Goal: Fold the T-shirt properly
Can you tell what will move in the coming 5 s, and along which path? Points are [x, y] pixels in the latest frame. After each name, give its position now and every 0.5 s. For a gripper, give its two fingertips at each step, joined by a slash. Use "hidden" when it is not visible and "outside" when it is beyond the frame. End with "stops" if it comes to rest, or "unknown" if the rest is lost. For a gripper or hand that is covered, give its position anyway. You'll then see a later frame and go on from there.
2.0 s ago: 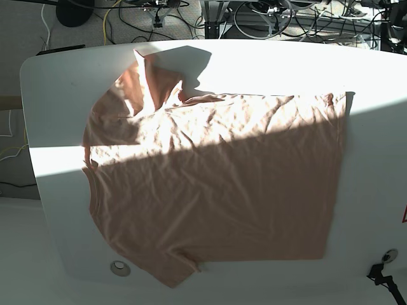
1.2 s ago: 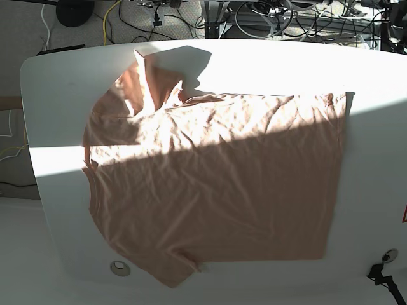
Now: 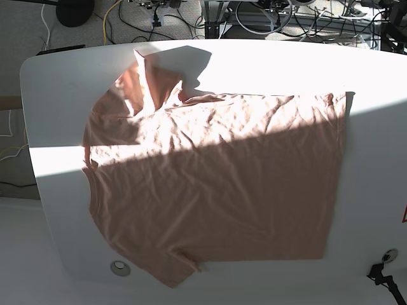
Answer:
robot's left gripper: [272, 8]/[272, 8] [277, 4]/[277, 4] outside outside outside [322, 31]/[298, 27] [336, 70]/[311, 67] [355, 86]/[332, 86] [359, 88]/[336, 88] stops
robot's right gripper: [162, 6]/[161, 6] outside outside outside outside [169, 25]/[147, 27] [167, 58]/[145, 58] [136, 69]/[117, 65] [141, 71]/[123, 67] [152, 70]/[134, 67] [157, 70]/[139, 67]

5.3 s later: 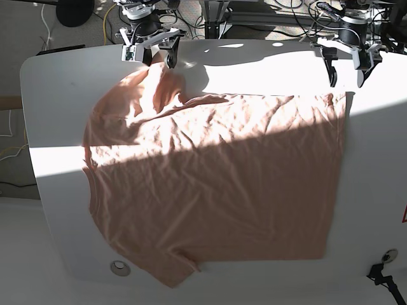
robot's left gripper: [359, 88]/[336, 88] [359, 88]/[336, 88] [358, 92]/[335, 93] [356, 108]/[330, 105] [351, 98]/[324, 96] [342, 107]/[316, 103] [334, 115]/[319, 113] [355, 107]/[329, 103] [334, 114]/[310, 109] [325, 112]/[319, 111] [322, 96]/[321, 96]
robot's right gripper: [171, 68]/[152, 66] [162, 76]/[150, 75] [151, 77]/[150, 77] [152, 75]/[151, 75] [152, 76]/[151, 76] [151, 76]/[150, 75] [151, 76]/[150, 76] [151, 77]/[149, 77] [150, 78]/[149, 77] [150, 78]/[149, 78] [150, 61]/[149, 61]

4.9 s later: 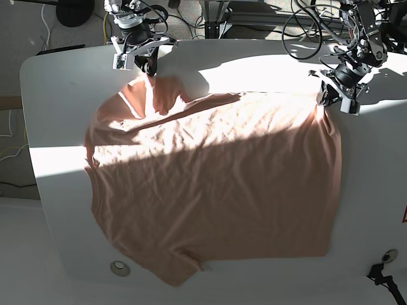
peach T-shirt: [212, 175] [216, 156] [213, 163] [212, 171] [214, 178] [215, 184] stops
robot's left gripper: [322, 105]/[321, 105] [323, 78]/[321, 77] [332, 122]/[330, 121] [331, 139]/[329, 139] [332, 164]/[330, 163] [334, 174]/[331, 174] [349, 188]/[324, 183] [360, 167]/[334, 158] [345, 152]/[320, 141] [314, 148]/[314, 148] [318, 184]/[317, 183]
robot's right gripper: [150, 72]/[149, 72] [149, 42]/[148, 42] [141, 80]/[139, 80] [142, 139]/[140, 139] [141, 169]/[140, 169] [146, 185]/[144, 185] [152, 198]/[125, 198] [113, 170]/[84, 170] [118, 151]/[90, 150] [123, 149]/[96, 148] [123, 149]/[96, 148]

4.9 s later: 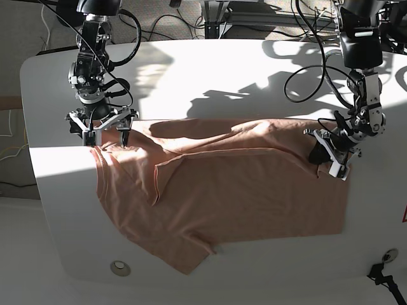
peach T-shirt: [215, 184] [215, 184] [215, 184] [215, 184] [213, 183] [213, 183] [214, 176] [218, 155] [222, 133] [225, 121] [225, 121]
robot's left gripper: [314, 170]/[313, 170] [330, 171]/[329, 171] [353, 161]/[331, 153] [352, 157]/[331, 149] [361, 153]/[340, 147] [355, 139]/[335, 135] [339, 135]/[338, 135] [336, 86]/[335, 86] [354, 71]/[353, 70] [368, 100]/[345, 90] [374, 166]/[352, 159]
robot's right gripper: [123, 149]/[95, 148] [120, 157]/[93, 155] [100, 147]/[74, 143] [104, 135]/[80, 129] [98, 133]/[96, 133] [99, 133]/[97, 132] [99, 129]/[97, 128] [103, 83]/[102, 83] [105, 64]/[103, 64] [110, 80]/[89, 80] [104, 139]/[82, 138]

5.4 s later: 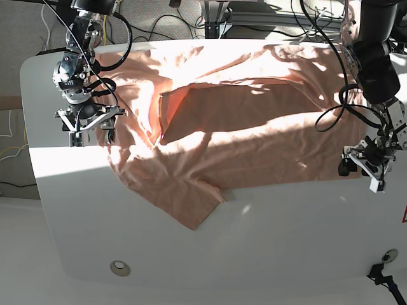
peach T-shirt: [225, 121] [225, 121] [225, 121] [224, 121] [224, 121] [226, 120] [227, 120] [229, 121] [230, 121] [229, 105] [228, 96]
robot's left gripper: [365, 180]/[345, 180] [364, 173]/[344, 174] [364, 173]/[345, 174] [347, 175]/[342, 175] [344, 174]/[344, 174] [347, 169]/[346, 169] [347, 169]/[347, 169] [346, 181]/[346, 181] [355, 181]/[355, 181] [357, 153]/[357, 153] [359, 133]/[359, 133]
robot's right gripper: [110, 145]/[89, 144] [109, 145]/[88, 144] [110, 145]/[89, 143] [108, 164]/[87, 162] [145, 213]/[126, 212] [146, 198]/[128, 196] [167, 196]/[151, 196] [161, 200]/[161, 200] [149, 189]/[148, 189] [142, 151]/[141, 151] [142, 121]/[141, 121]

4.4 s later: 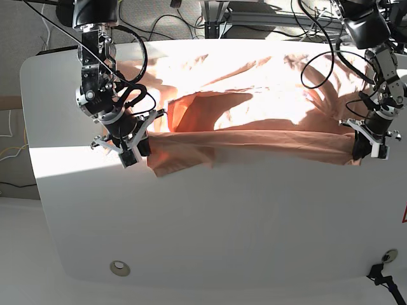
peach T-shirt: [230, 107] [228, 97] [228, 92] [228, 92] [226, 102] [218, 130] [217, 130] [217, 130] [216, 131] [198, 132] [180, 133]
robot's left gripper: [358, 160]/[357, 160] [356, 134]/[355, 134] [377, 136]/[356, 129] [359, 150]/[344, 144] [332, 111]/[332, 111] [326, 142]/[326, 142] [379, 134]/[358, 133] [358, 128]/[339, 127] [335, 130]/[334, 130] [296, 146]/[295, 145] [236, 140]/[235, 139]
robot's right gripper: [148, 154]/[147, 155] [141, 125]/[140, 125] [150, 112]/[126, 120] [155, 146]/[147, 149] [165, 110]/[165, 110] [149, 143]/[148, 143] stops

